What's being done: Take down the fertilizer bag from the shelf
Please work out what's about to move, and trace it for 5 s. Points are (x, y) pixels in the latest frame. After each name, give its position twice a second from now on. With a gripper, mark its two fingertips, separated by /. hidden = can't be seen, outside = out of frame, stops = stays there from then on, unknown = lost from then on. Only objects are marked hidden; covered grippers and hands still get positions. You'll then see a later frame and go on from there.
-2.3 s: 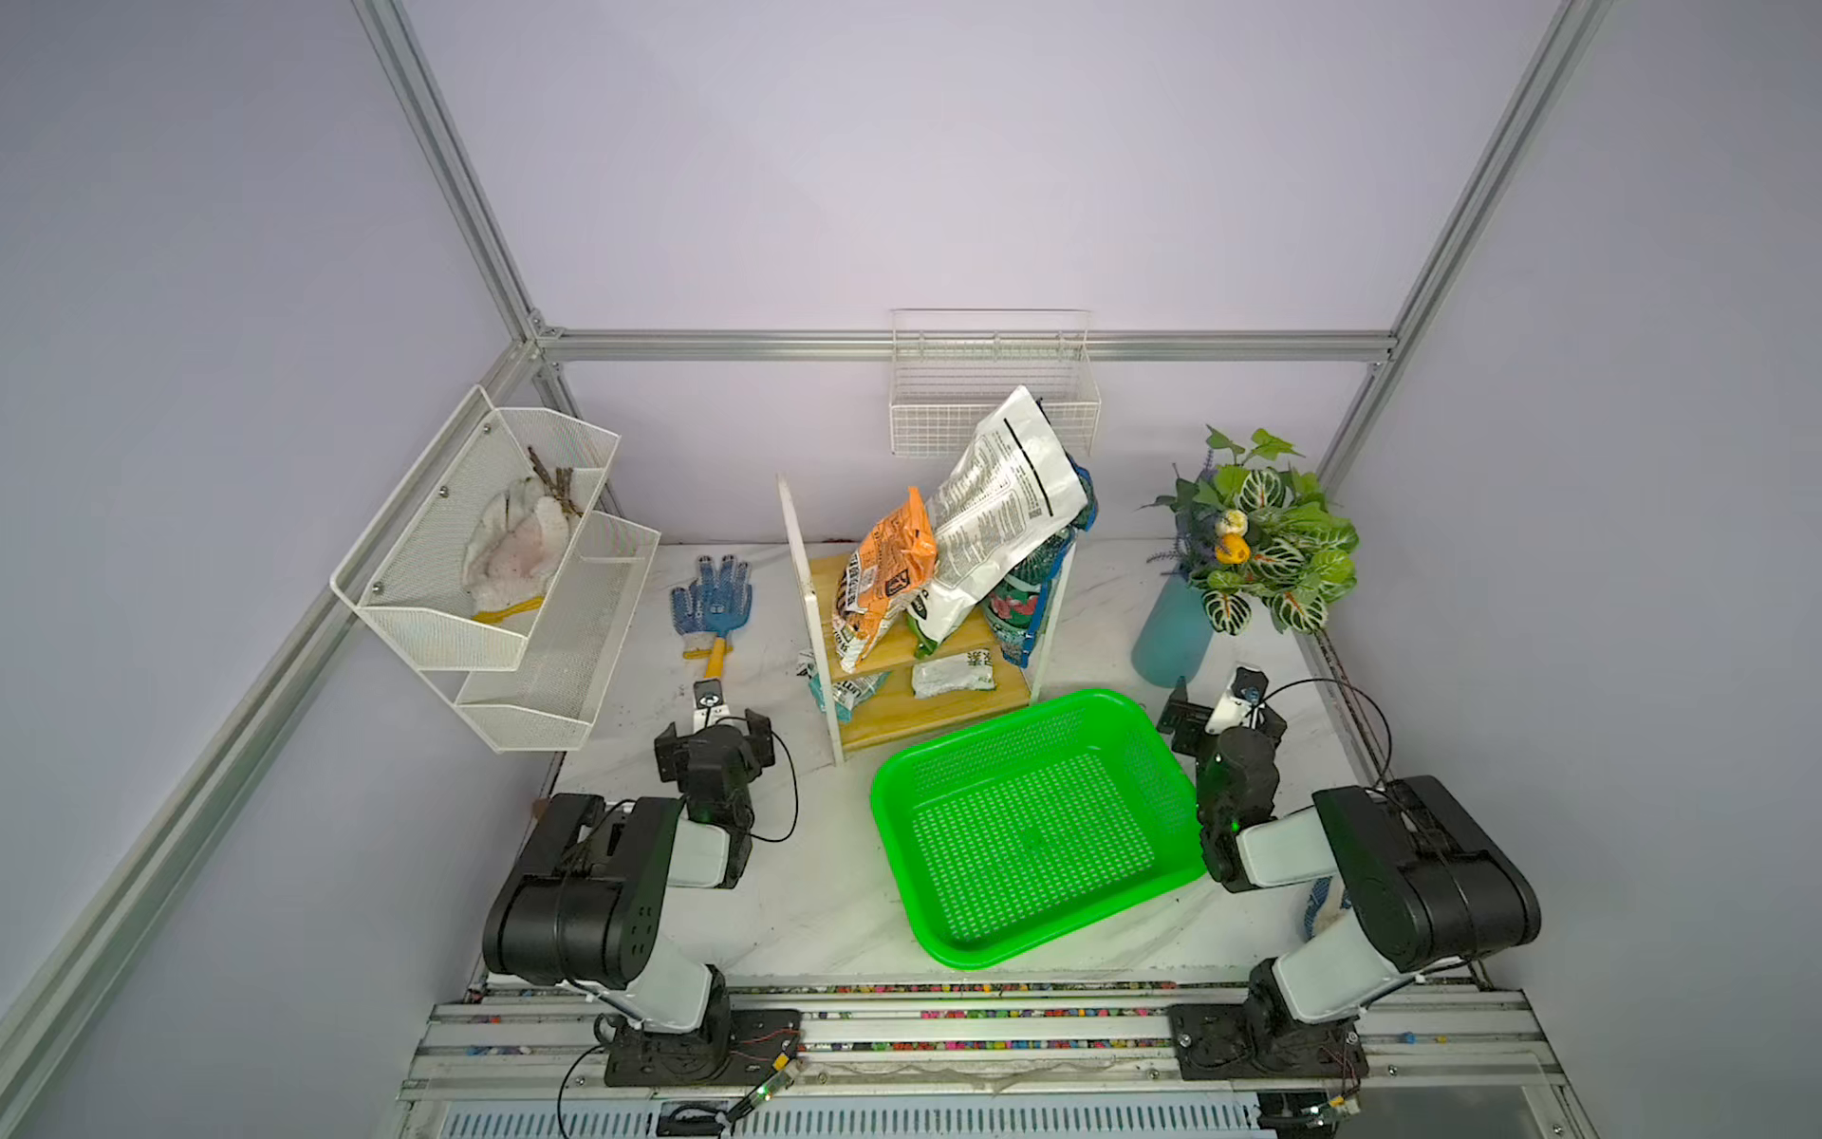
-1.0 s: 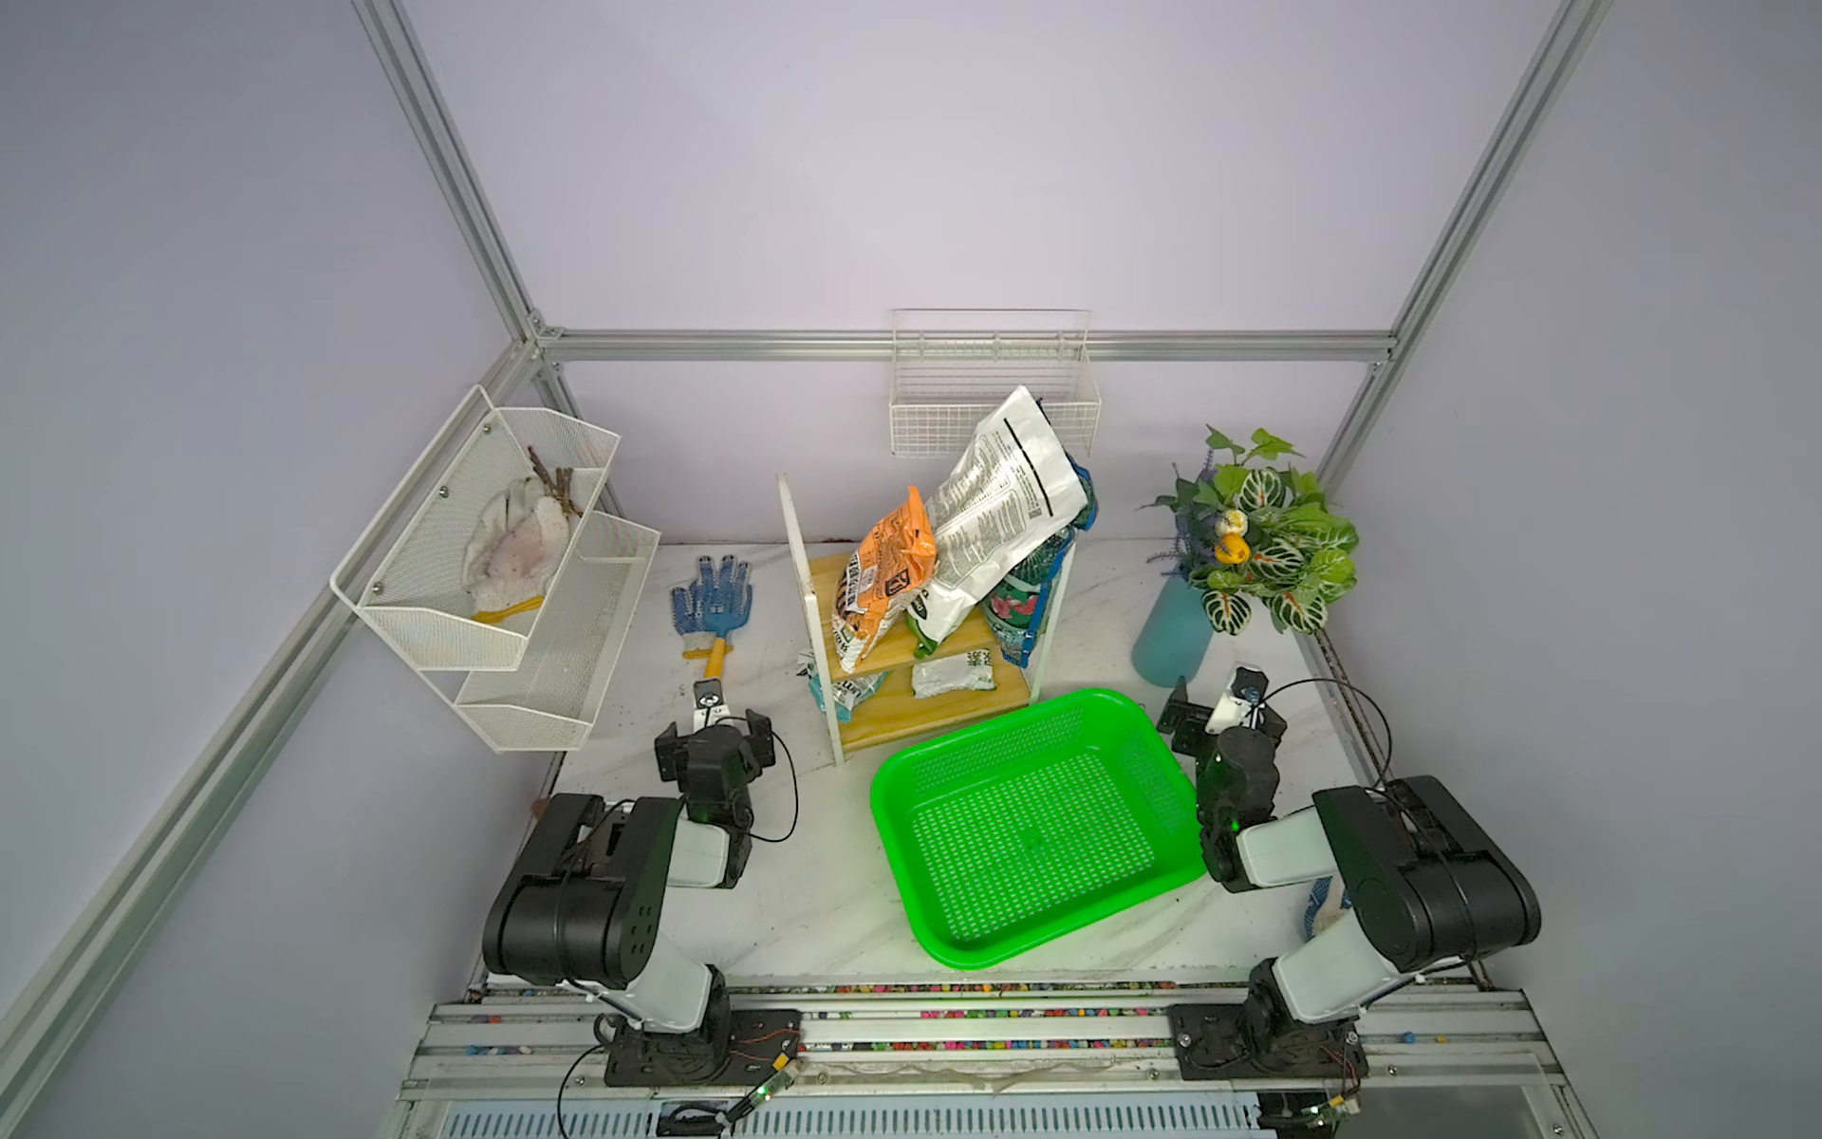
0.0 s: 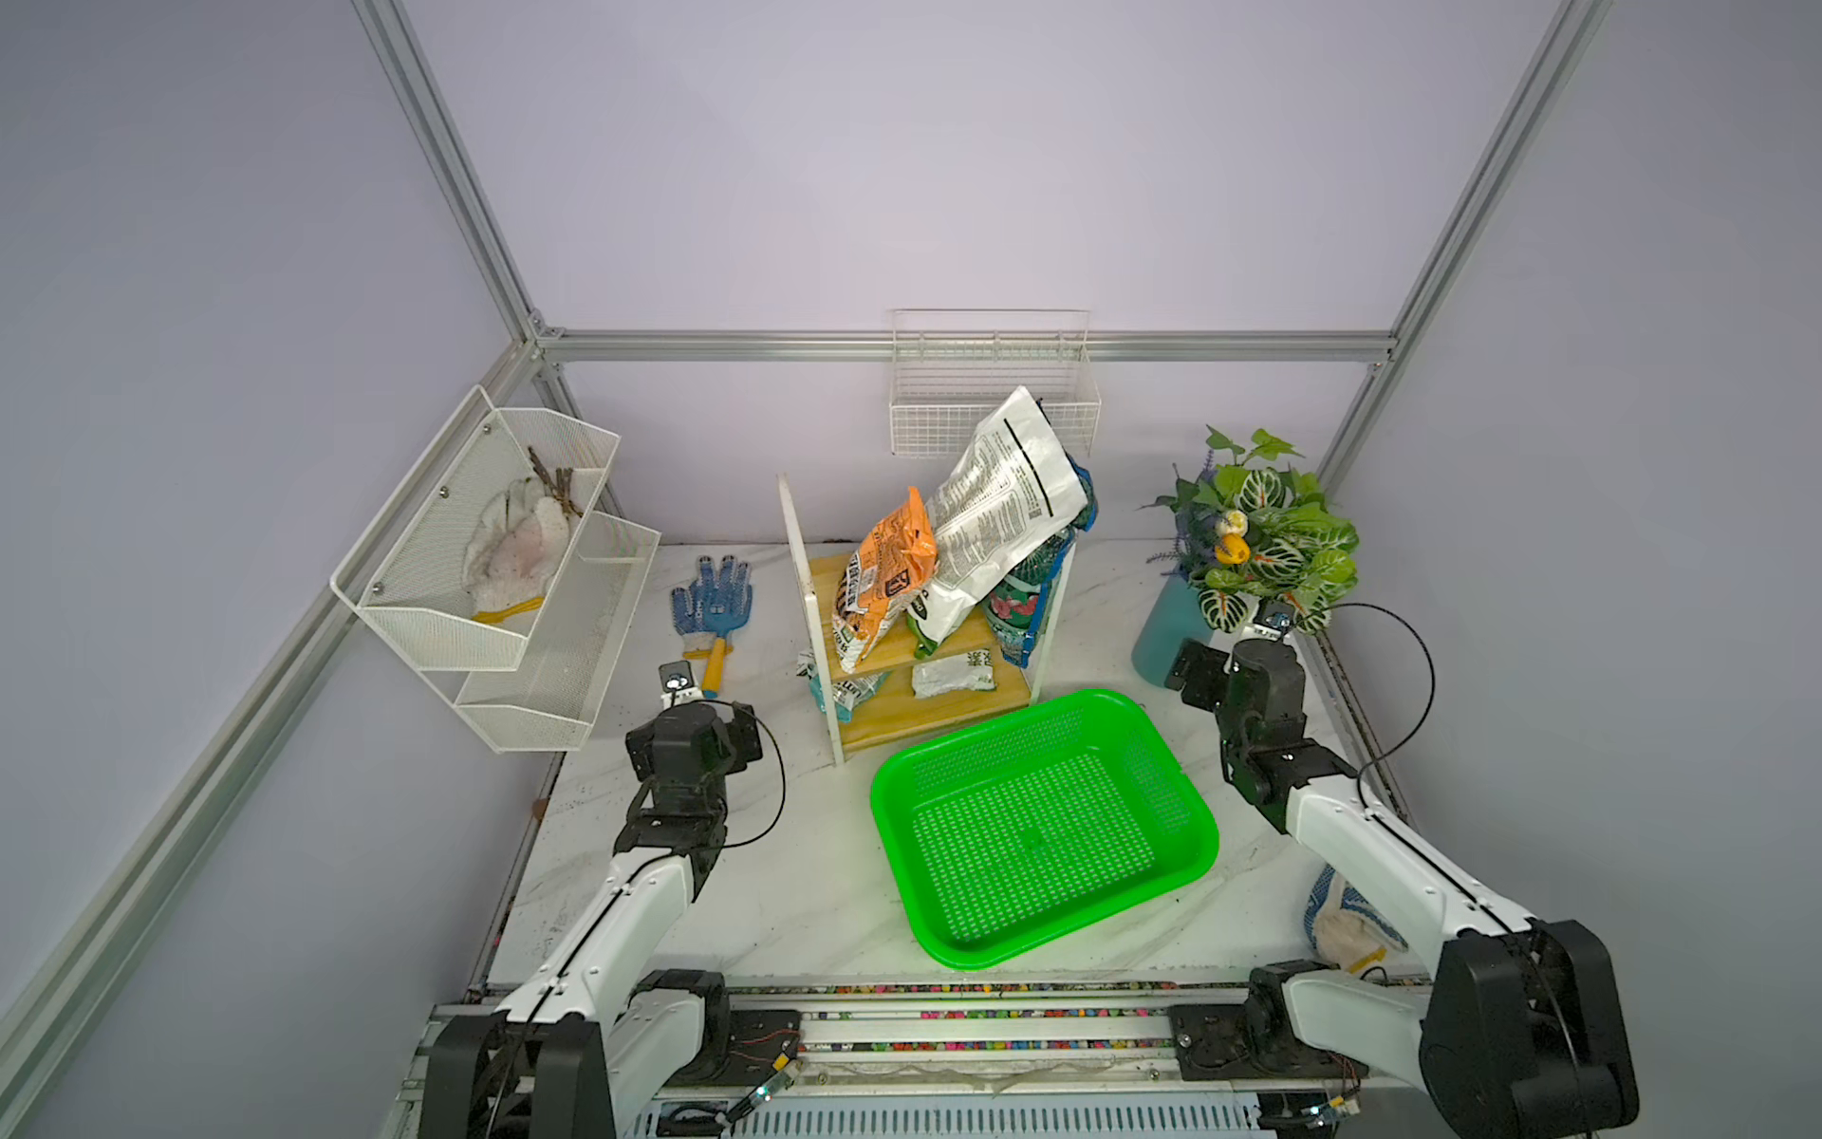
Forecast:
robot's left gripper: (658, 723)/(735, 706) (656, 694)/(734, 674) (662, 688)/(739, 669) (655, 684)/(732, 662) (648, 684)/(727, 662) (673, 645)/(754, 632) (725, 625)/(808, 624) (732, 616)/(817, 617) (722, 594)/(814, 603) (822, 557)/(909, 591) (909, 562)/(986, 614)
robot's right gripper: (1186, 641)/(1256, 663) (1152, 713)/(1187, 723) (1140, 736)/(1169, 743) (1141, 728)/(1162, 733) (1139, 699)/(1183, 705) (1128, 683)/(1176, 690) (1087, 621)/(1125, 623) (1074, 519)/(1104, 522) (1079, 513)/(1111, 516) (1090, 524)/(1124, 525) (1063, 510)/(1083, 511)

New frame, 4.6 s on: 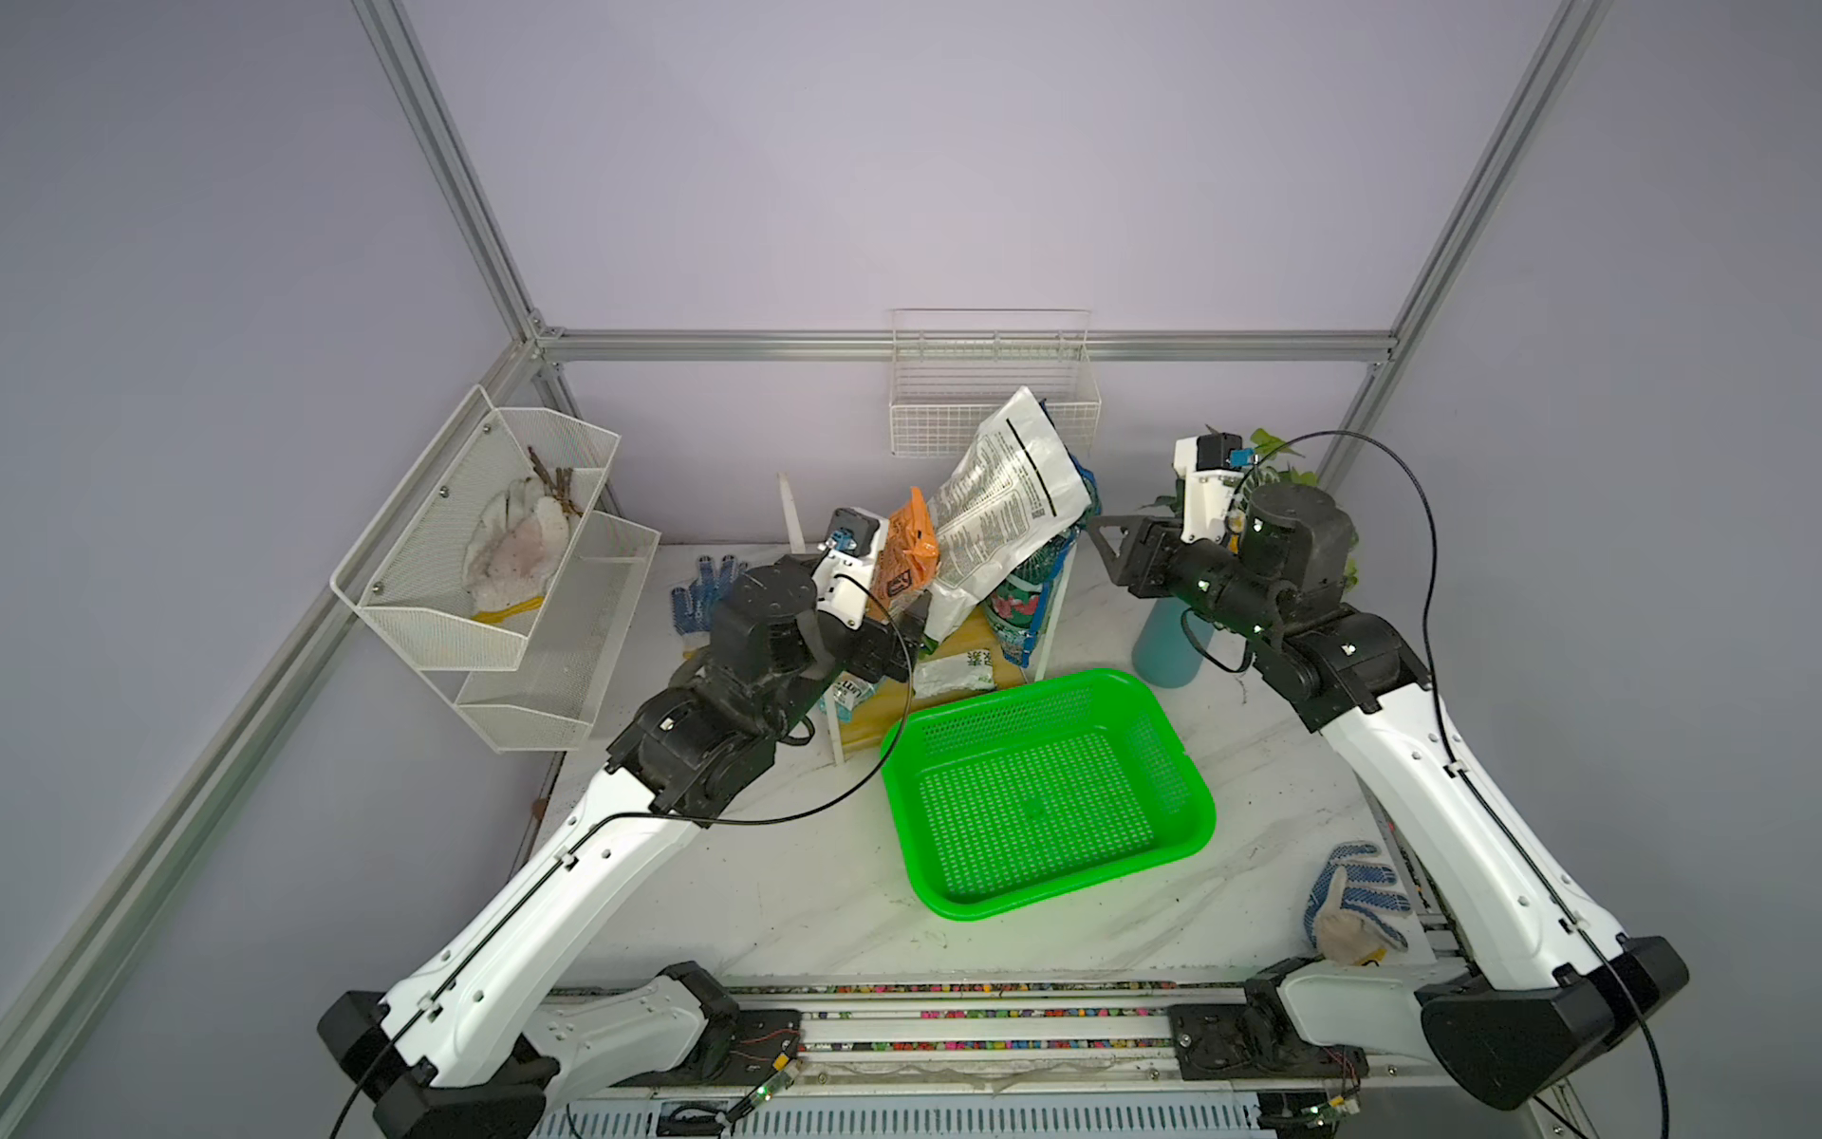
blue-green fertilizer bag: (1039, 567) (1039, 567) (1041, 565) (1045, 557) (1058, 549) (1121, 622) (1136, 679) (1105, 690) (1114, 715) (1132, 729) (1138, 736)
robot's left gripper: (843, 559)/(928, 598) (915, 560)/(991, 612) (940, 563)/(1011, 610) (935, 550)/(1007, 592) (924, 534)/(997, 575) (916, 519)/(996, 559) (899, 520)/(986, 558) (896, 539)/(985, 579) (898, 591)/(980, 624) stops
robot's right gripper: (1088, 523)/(1121, 524) (1064, 509)/(1078, 510) (1068, 510)/(1070, 510) (1071, 519)/(1074, 519) (1083, 529)/(1086, 529) (1144, 549)/(1147, 549) (1139, 615)/(1143, 615) (1127, 651)/(1130, 651) (1135, 673)/(1138, 673) (1161, 692)/(1164, 691) (1176, 700)/(1201, 702)

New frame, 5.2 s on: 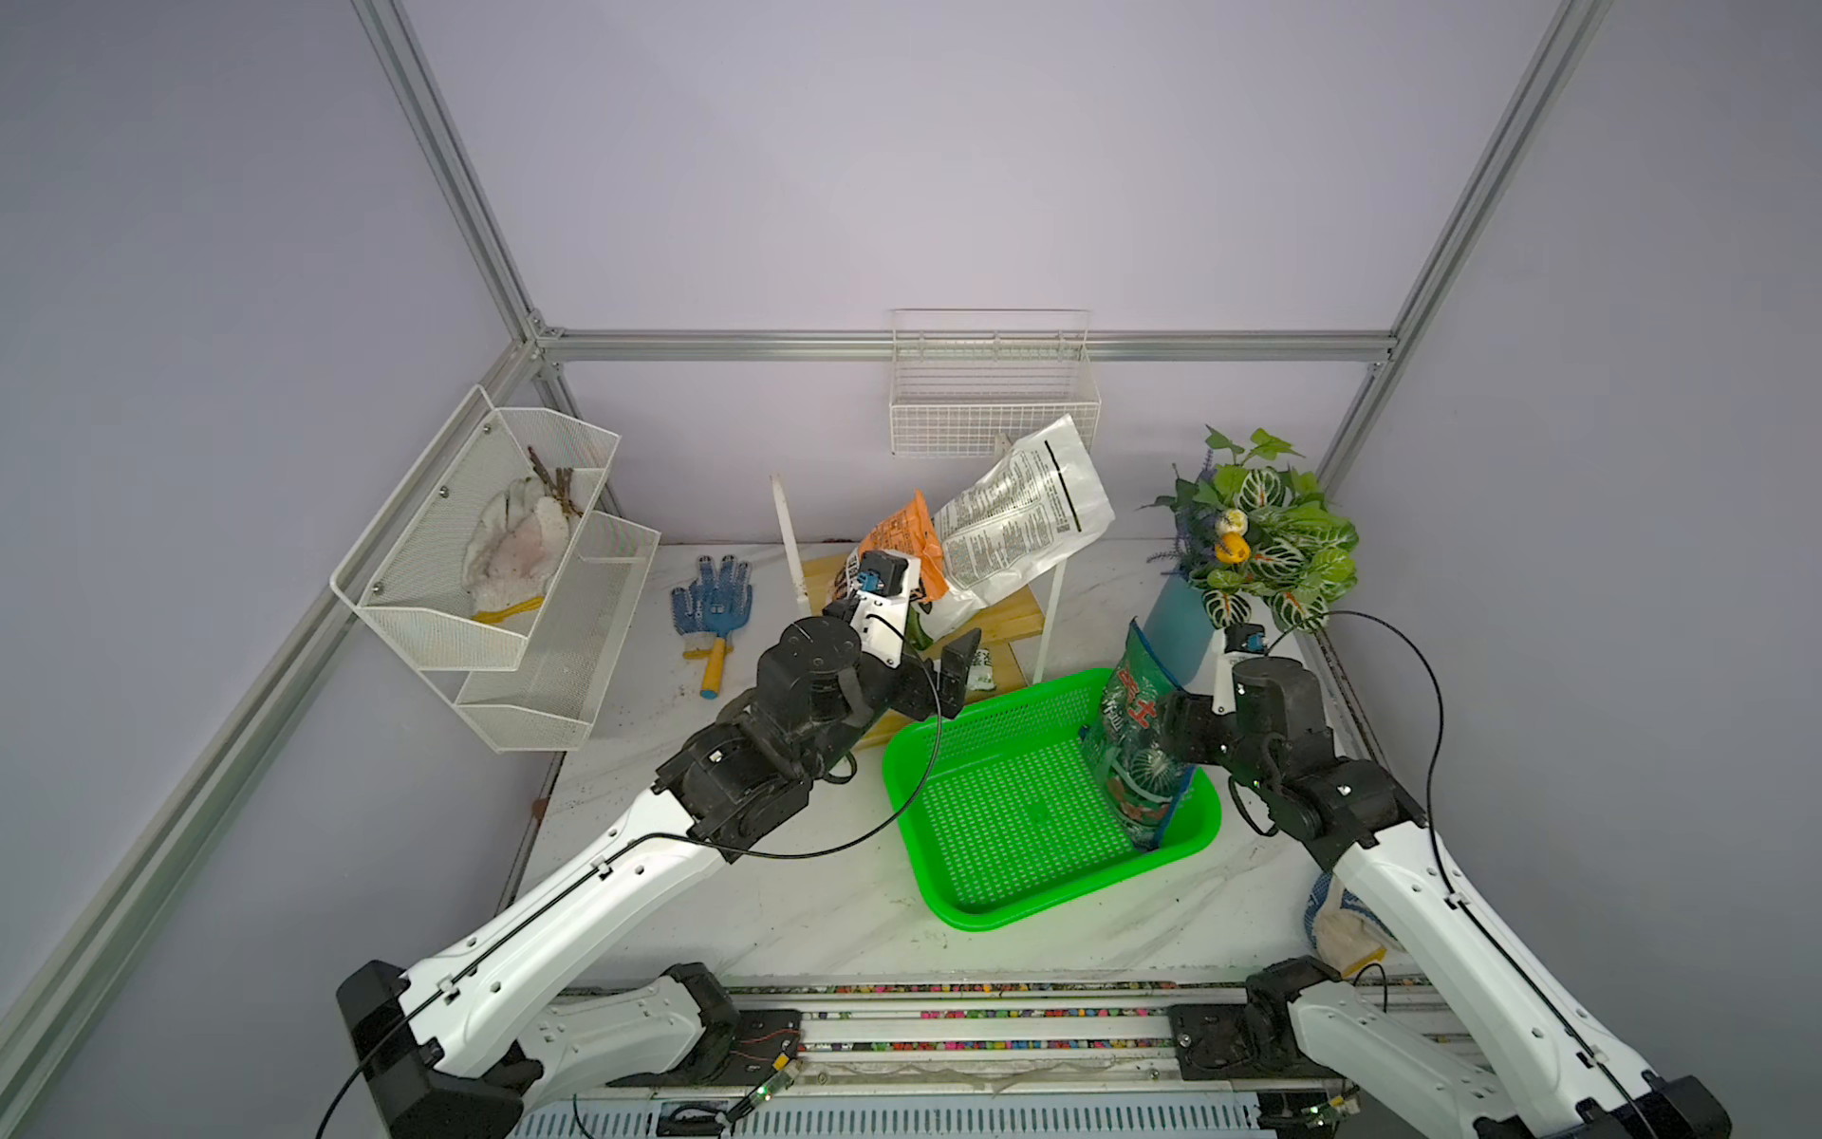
white fertilizer bag: (1011, 527) (1011, 527) (1011, 527) (1011, 527) (1011, 527) (1011, 527) (1008, 527) (1010, 525) (1014, 531) (1033, 549) (1053, 572)
robot's left gripper: (896, 602)/(978, 634) (895, 608)/(977, 640) (889, 608)/(971, 639) (884, 616)/(965, 647) (874, 618)/(956, 650) (867, 620)/(950, 652) (854, 624)/(939, 655) (853, 628)/(937, 659) stops
robot's right gripper: (1160, 701)/(1214, 707) (1137, 689)/(1205, 695) (1136, 615)/(1205, 620) (1115, 534)/(1169, 542) (1089, 493)/(1127, 512) (1076, 483)/(1103, 505) (1067, 497)/(1068, 498) (1048, 484)/(1048, 484) (1037, 484)/(1038, 484) (1052, 499)/(1053, 500) (1080, 533)/(1081, 534)

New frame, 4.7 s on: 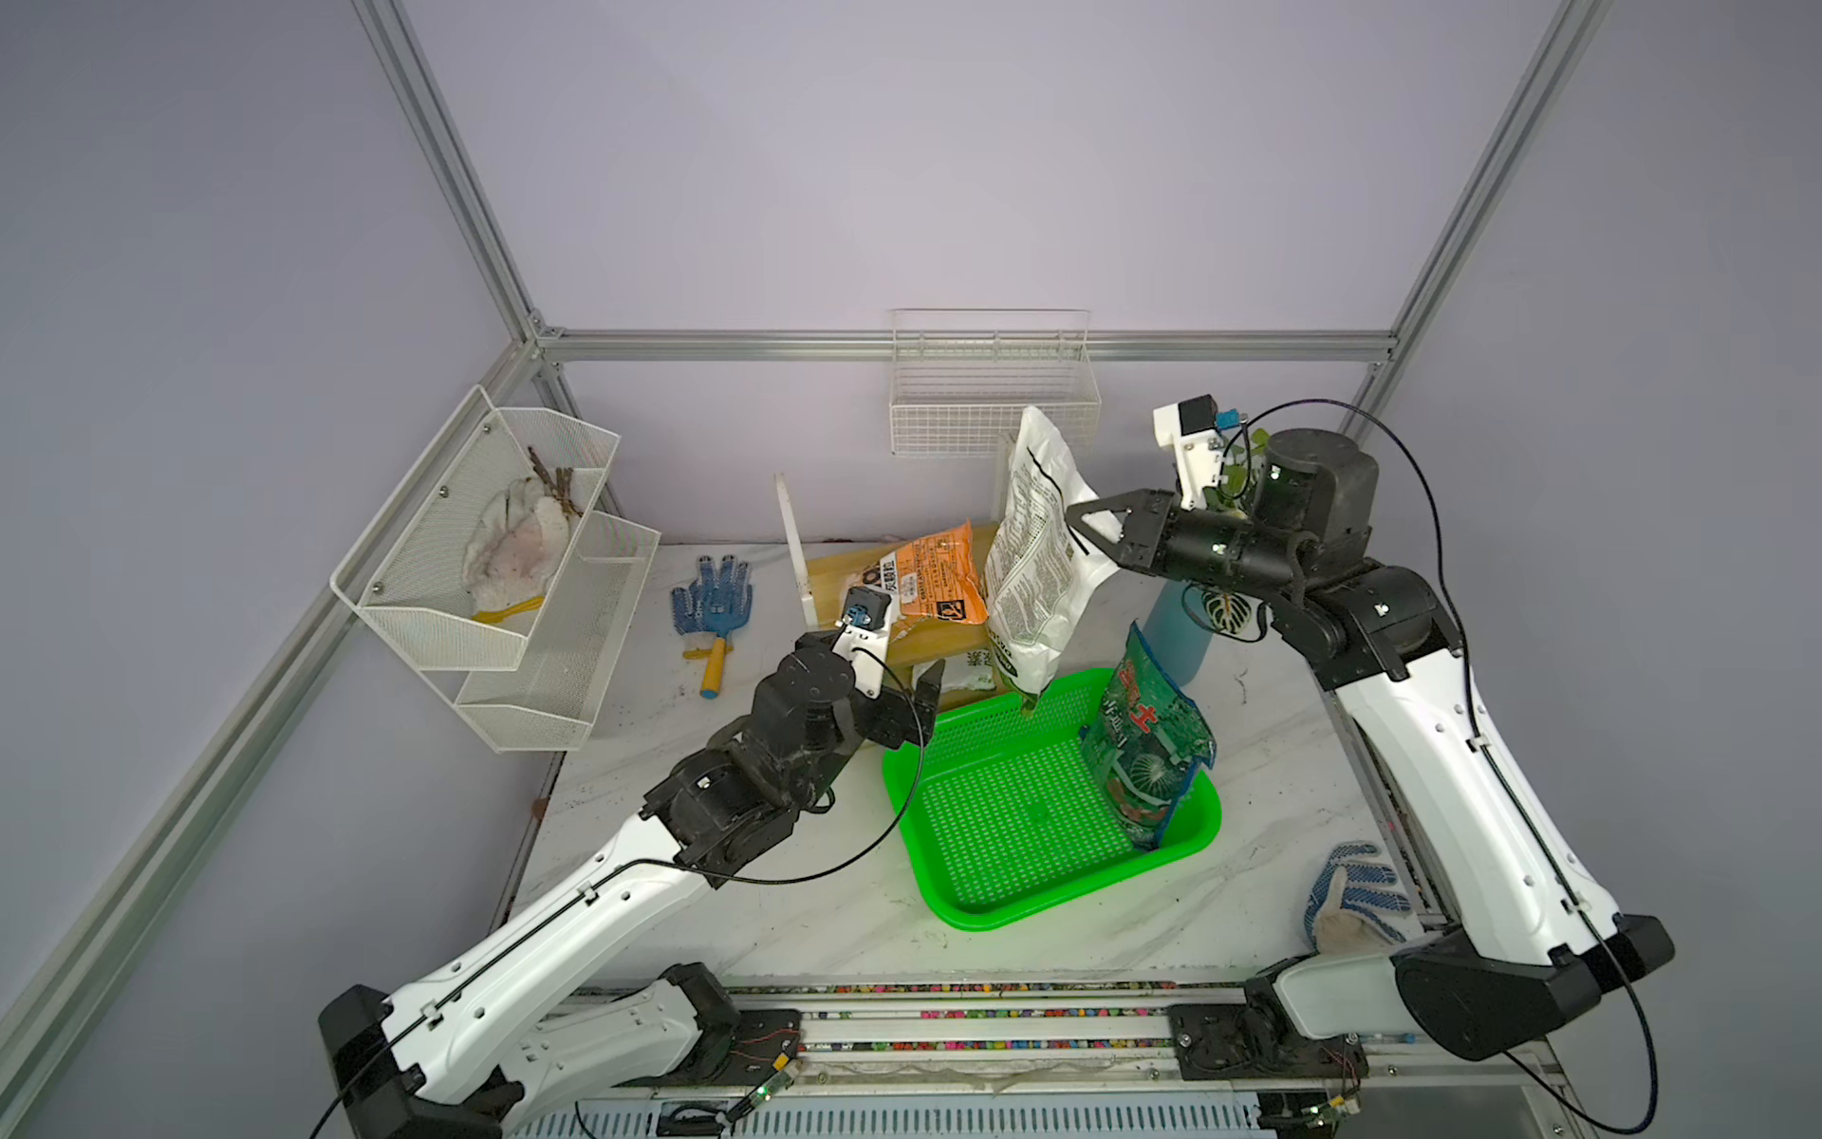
white fertilizer bag: (1045, 558) (1058, 581) (1071, 604) (1080, 616) (1107, 682) (1100, 718) (1089, 736) (1100, 746) stops
robot's right gripper: (1066, 514)/(1067, 514) (1089, 547)/(1090, 547) (1107, 583)/(1108, 584) (1117, 594)/(1119, 594) (1121, 604)/(1122, 604) (1101, 659)/(1103, 659) (1111, 688)/(1113, 688) (1144, 708)/(1146, 708) (1116, 683)/(1167, 678) (1098, 586)/(1146, 587) (1023, 596)/(1056, 600)

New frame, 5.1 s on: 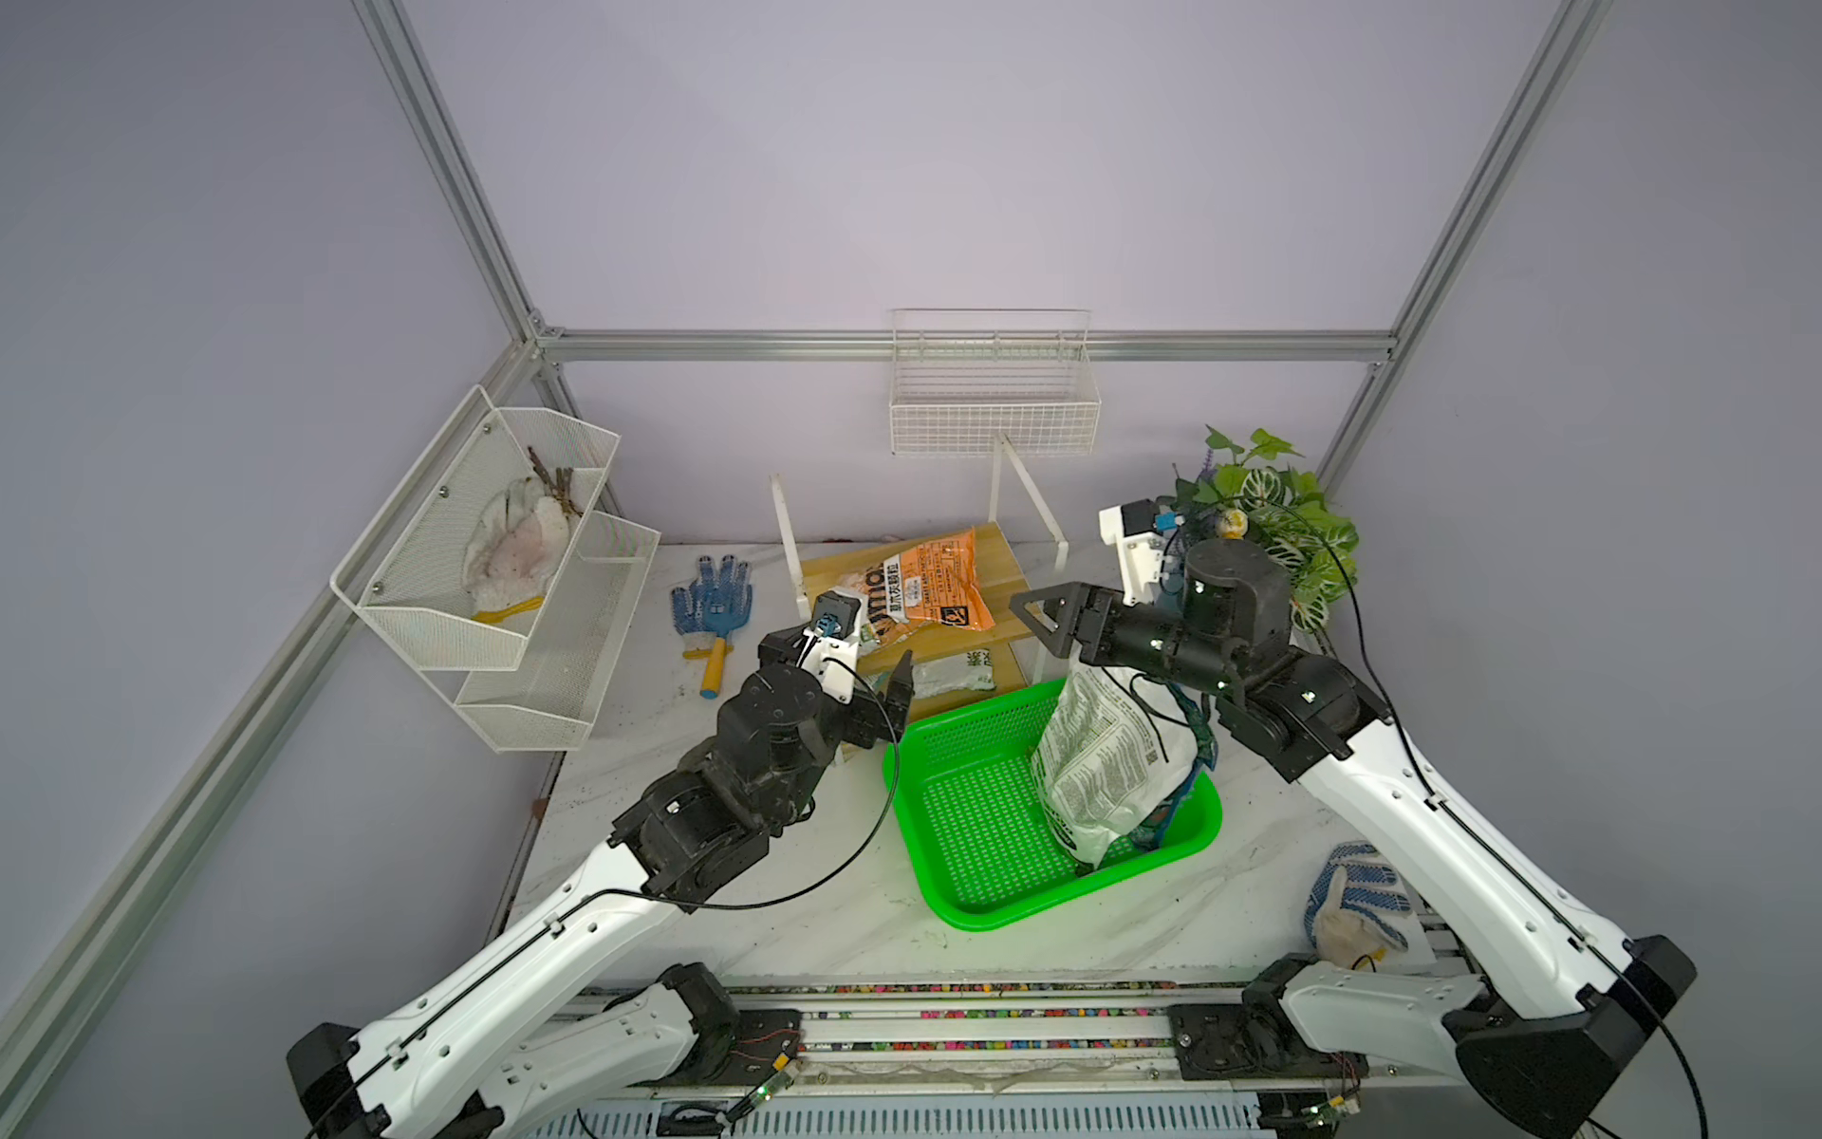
orange fertilizer bag: (917, 587) (911, 587) (908, 586) (904, 584) (943, 591) (991, 646) (1018, 708) (1013, 743) (1011, 758) stops
robot's left gripper: (821, 625)/(909, 655) (809, 629)/(898, 657) (804, 638)/(892, 666) (803, 641)/(891, 669) (803, 641)/(891, 669) (807, 642)/(895, 670) (824, 646)/(908, 676) (836, 651)/(918, 681) (835, 656)/(916, 686) (754, 643)/(843, 647) (749, 631)/(833, 624)
robot's right gripper: (1011, 602)/(1043, 607) (962, 618)/(996, 630) (940, 607)/(965, 618) (949, 613)/(950, 614) (944, 569)/(945, 569) (983, 607)/(985, 607) (1015, 688)/(1017, 687) (1040, 734)/(1041, 733) (1054, 757)/(1055, 756) (1031, 690)/(1072, 676) (1039, 686)/(1080, 671)

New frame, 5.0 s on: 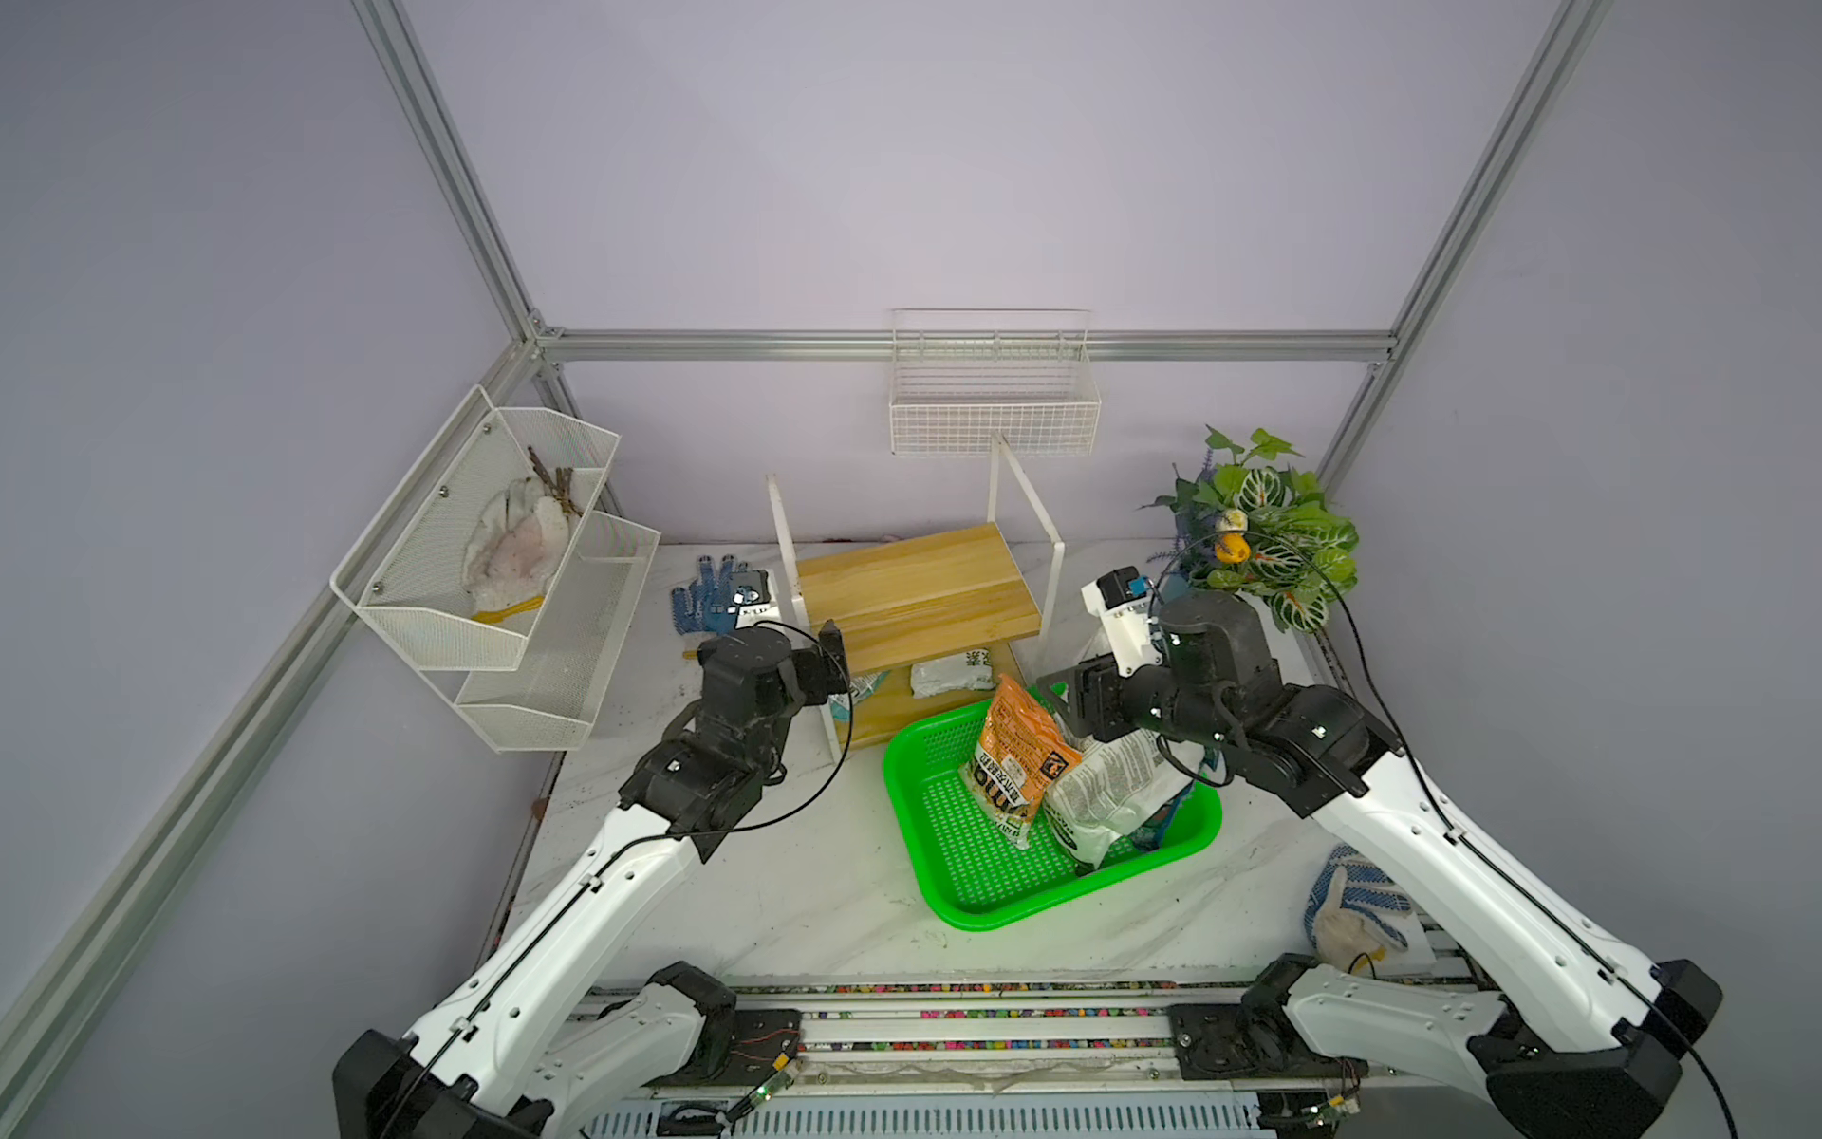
wooden shelf with white frame: (920, 618) (913, 616) (893, 605) (880, 597) stops
small teal packet: (846, 686) (843, 683) (831, 667) (822, 655) stops
robot's left gripper: (747, 631)/(831, 624) (735, 610)/(817, 601) (700, 596)/(780, 590) (673, 579)/(751, 569) (669, 634)/(740, 599) (781, 711)/(821, 663) (814, 716)/(837, 665) (810, 708)/(828, 662) (813, 696)/(828, 654) (815, 696)/(829, 652) (809, 663)/(817, 616)

